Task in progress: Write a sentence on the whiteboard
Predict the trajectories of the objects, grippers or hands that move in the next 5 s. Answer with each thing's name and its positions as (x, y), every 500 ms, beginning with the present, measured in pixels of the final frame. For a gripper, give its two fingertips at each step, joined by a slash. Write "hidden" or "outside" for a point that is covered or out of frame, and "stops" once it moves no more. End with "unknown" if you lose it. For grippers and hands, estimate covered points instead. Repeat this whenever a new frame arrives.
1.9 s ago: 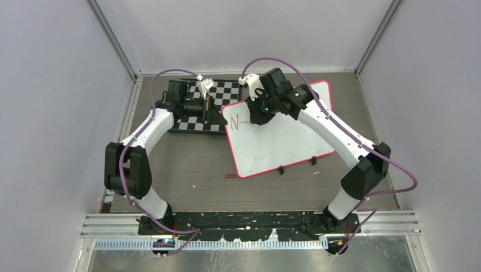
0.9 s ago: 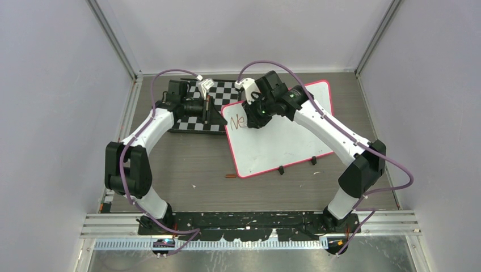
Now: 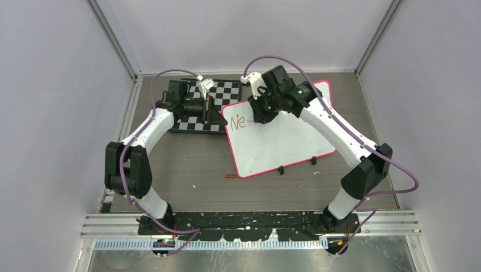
white marker pen: (255, 120) (254, 122) (257, 118) (260, 114) (261, 121) (263, 118) (264, 119) (268, 123) (274, 121) (276, 117) (277, 115)
robot's right gripper: (255, 120)/(257, 118) (255, 119)/(257, 117) (257, 124)/(259, 122) (261, 114)/(263, 112) (262, 122)/(264, 120) (264, 115)/(266, 113) (262, 118)/(264, 116) (269, 124)/(271, 123) (277, 121)/(279, 120) (277, 117)/(279, 116) (278, 115)/(280, 114)

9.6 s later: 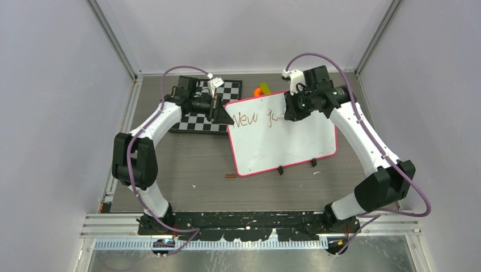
robot's right gripper: (286, 117)/(289, 116) (285, 115)/(287, 114) (282, 113)/(284, 112) (284, 112)/(287, 111) (288, 116)/(290, 115) (289, 109)/(291, 108) (289, 117)/(292, 116) (285, 124)/(287, 123) (292, 119)/(295, 118) (295, 113)/(297, 112) (291, 112)/(294, 111)

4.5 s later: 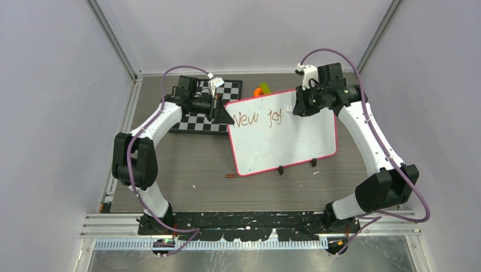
white marker pen: (294, 113) (294, 116) (295, 120) (295, 123) (298, 121) (301, 119) (303, 117) (304, 114) (306, 112) stops
robot's right gripper: (295, 112)/(297, 112) (291, 112)/(294, 111) (294, 117)/(297, 116) (295, 123)/(297, 122) (293, 122)/(295, 121) (304, 119)/(306, 118) (305, 114)/(307, 113) (302, 113)/(304, 113) (307, 112)/(310, 112) (306, 106)/(308, 106) (304, 114)/(306, 113)

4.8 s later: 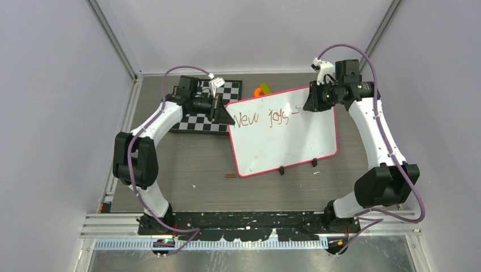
white marker pen: (304, 108) (306, 109) (308, 111) (310, 112) (310, 114) (311, 115) (310, 112) (305, 115) (289, 131) (278, 142) (275, 143)
robot's left gripper: (234, 122)/(235, 123) (234, 122)/(235, 123) (234, 122)/(235, 123) (234, 122)/(235, 123) (234, 122)/(235, 123) (234, 122)/(235, 123) (234, 122)/(235, 123) (234, 122)/(235, 123) (233, 122)/(237, 123) (231, 129)/(236, 132) (235, 131)/(239, 133)
robot's right gripper: (305, 108)/(307, 108) (305, 118)/(307, 117) (308, 115)/(311, 114) (310, 112)/(313, 111) (309, 113)/(312, 113) (313, 115)/(316, 114) (312, 111)/(314, 110) (308, 112)/(310, 111) (297, 121)/(299, 120) (279, 143)/(281, 142) (276, 144)/(278, 142)

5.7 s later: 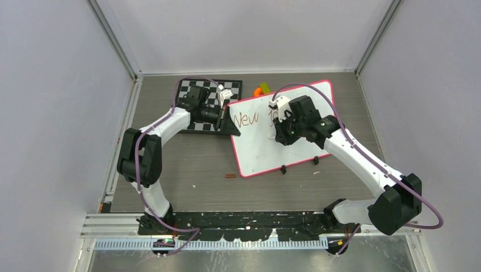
white marker pen: (277, 139) (274, 140) (275, 148) (273, 152) (271, 148) (276, 146) (280, 143) (282, 143) (284, 150) (283, 146) (282, 141)
robot's right gripper: (277, 139)/(279, 138) (275, 140)/(277, 139) (277, 147)/(279, 145) (272, 155)/(274, 153) (271, 147)/(273, 145) (280, 145)/(282, 143) (281, 142)/(283, 140) (282, 141)/(285, 140) (284, 150)/(287, 149) (281, 139)/(283, 138) (282, 140)/(284, 138)

